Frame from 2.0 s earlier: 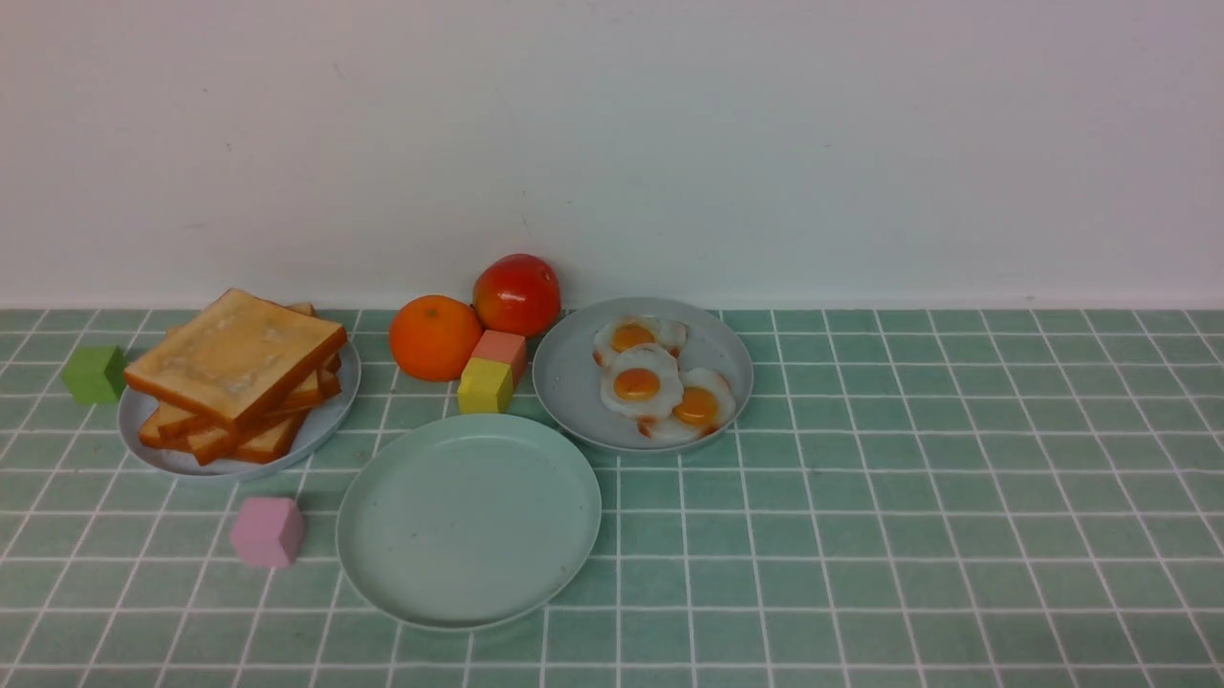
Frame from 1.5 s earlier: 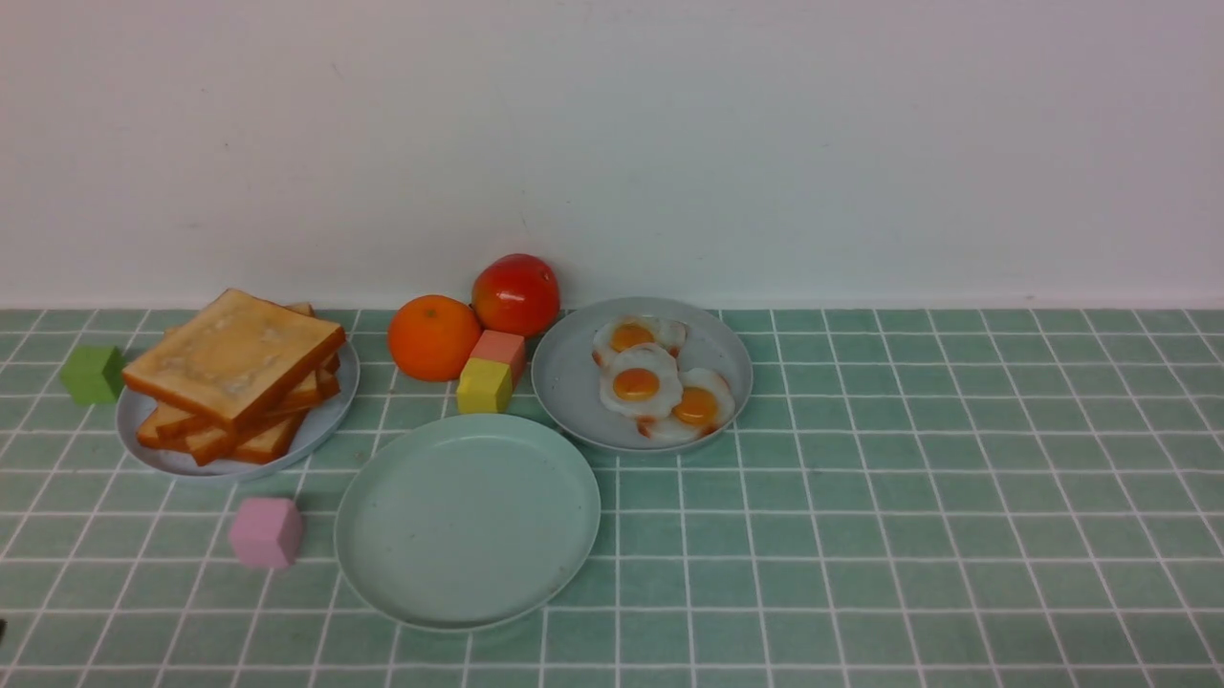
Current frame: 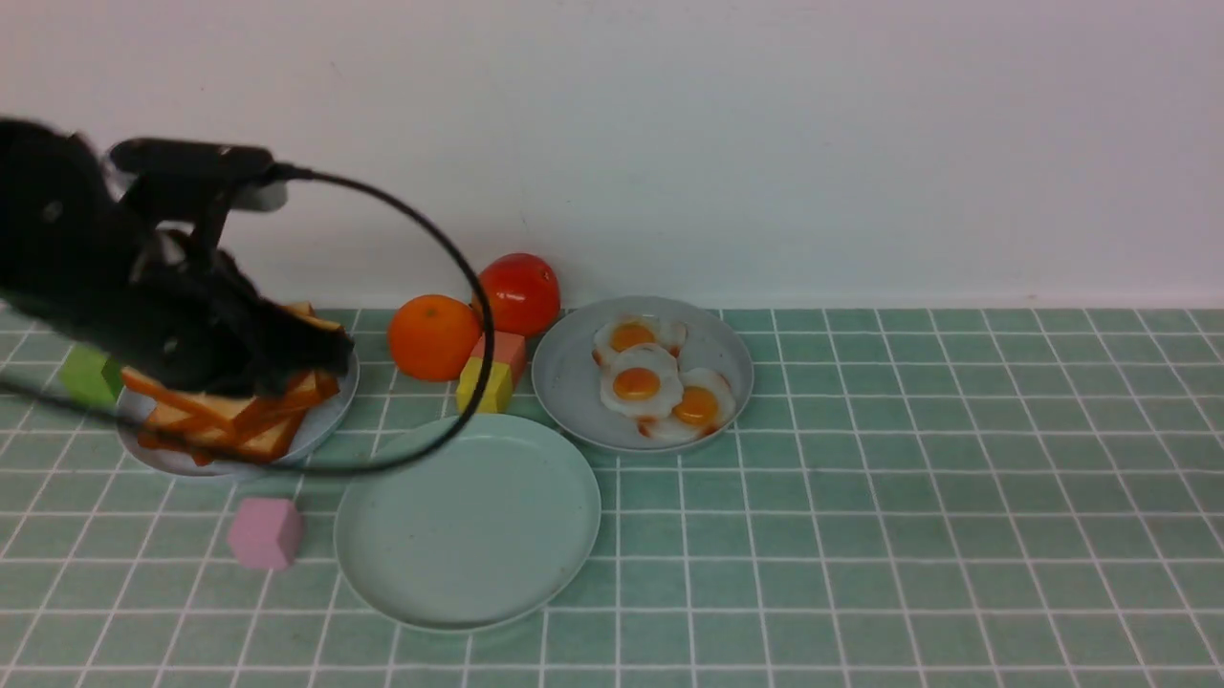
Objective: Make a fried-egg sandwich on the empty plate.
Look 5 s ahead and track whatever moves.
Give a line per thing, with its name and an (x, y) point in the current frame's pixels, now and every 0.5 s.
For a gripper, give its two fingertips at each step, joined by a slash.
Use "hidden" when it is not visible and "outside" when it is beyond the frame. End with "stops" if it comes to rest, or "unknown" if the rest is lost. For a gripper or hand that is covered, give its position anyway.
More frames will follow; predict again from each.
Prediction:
toast slice: (235, 357) (235, 357) (234, 357) (224, 347) (214, 327) (317, 406) (421, 485) (457, 519) (469, 520) stops
toast slice: (243, 373) (243, 373) (243, 373) (242, 370) (239, 357) hidden hidden (302, 375) stops
robot's left gripper: (271, 379)/(271, 379) (271, 322)/(303, 335) (277, 342)/(325, 363) (282, 348)/(311, 361) (250, 267)/(269, 275) (287, 308)/(306, 315) (516, 481)/(530, 497) (517, 473)/(549, 512) (441, 290)/(465, 300) (73, 468)/(73, 468) (52, 450)/(52, 450)
robot's right gripper: outside outside outside outside outside outside outside outside (934, 458)/(971, 446) (741, 382)/(776, 378) (650, 353)/(684, 350)

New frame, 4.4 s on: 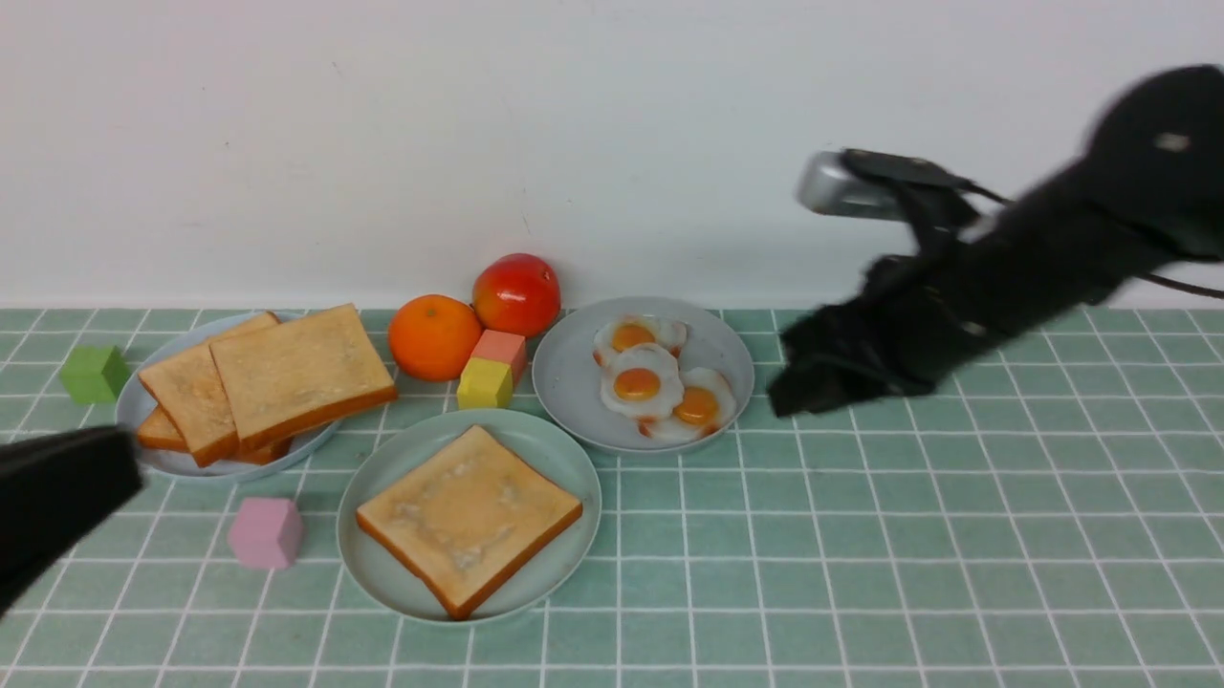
fried egg: (641, 382) (641, 382) (641, 382) (640, 385) (641, 361) (611, 357) (474, 473) (460, 492) stops
robot's left gripper: (147, 453)/(147, 453) (52, 447)/(52, 447) (59, 468)/(59, 468) (58, 476)/(58, 476) (56, 481)/(56, 481) (1, 505)/(1, 505) (1, 500)/(2, 500) (10, 496)/(12, 496) (8, 500)/(13, 501) (222, 531)/(222, 531) (336, 399)/(336, 399)
robot's right gripper: (781, 407)/(813, 404) (658, 351)/(692, 348) (644, 343)/(677, 340) (644, 362)/(675, 359) (652, 355)/(661, 355) (657, 254)/(666, 254) (467, 415)/(478, 413) (472, 440)/(483, 439) (460, 458)/(507, 455) (707, 286)/(708, 286) (958, 376)/(960, 375)

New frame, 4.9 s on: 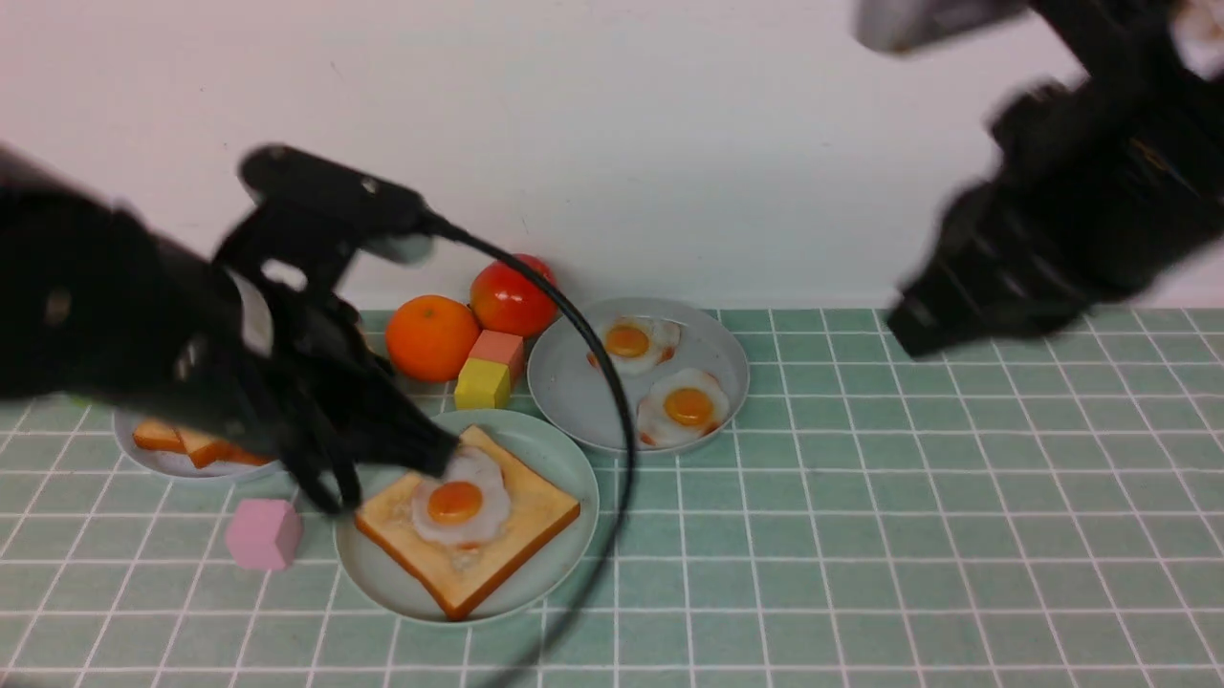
toast slice: hidden (302, 375) (302, 375) (299, 373) (292, 360) (285, 344) (277, 329) (428, 421) (468, 492) (471, 505) (471, 503)
robot's left gripper: (385, 432)/(385, 432) (256, 415)/(262, 420) (246, 412)/(282, 453) (252, 391)/(284, 434) (261, 397)/(289, 443) (271, 416)/(277, 424) (250, 366)/(256, 374) (420, 477)/(429, 485) (458, 541)/(466, 550) (453, 523)/(488, 562) (499, 393)/(514, 401)
robot's right gripper: (907, 328)/(909, 327) (1059, 453)/(1062, 451) (1053, 456)/(1057, 453) (1032, 486)/(1037, 481) (1031, 485)/(1037, 480) (1026, 486)/(1033, 480) (1021, 494)/(1029, 487) (1028, 509)/(1037, 501) (1036, 526)/(1045, 517) (1035, 527)/(1045, 517) (1197, 511)/(1208, 501)

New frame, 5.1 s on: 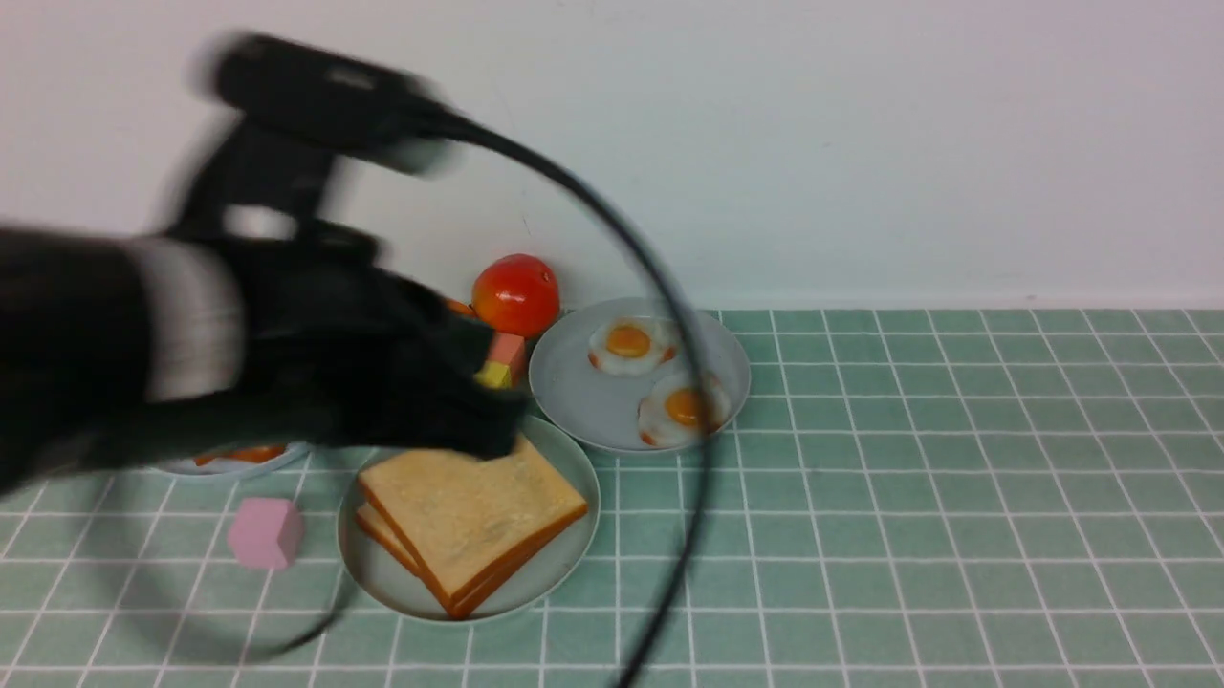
robot's left gripper: (482, 354)/(482, 355) (272, 601)/(272, 601) (283, 659)/(283, 659) (285, 665)/(285, 665) (289, 669)/(290, 670) (290, 675)/(292, 676) (290, 676)/(292, 678) (290, 664)/(294, 669) (7, 601)/(7, 601) outside outside

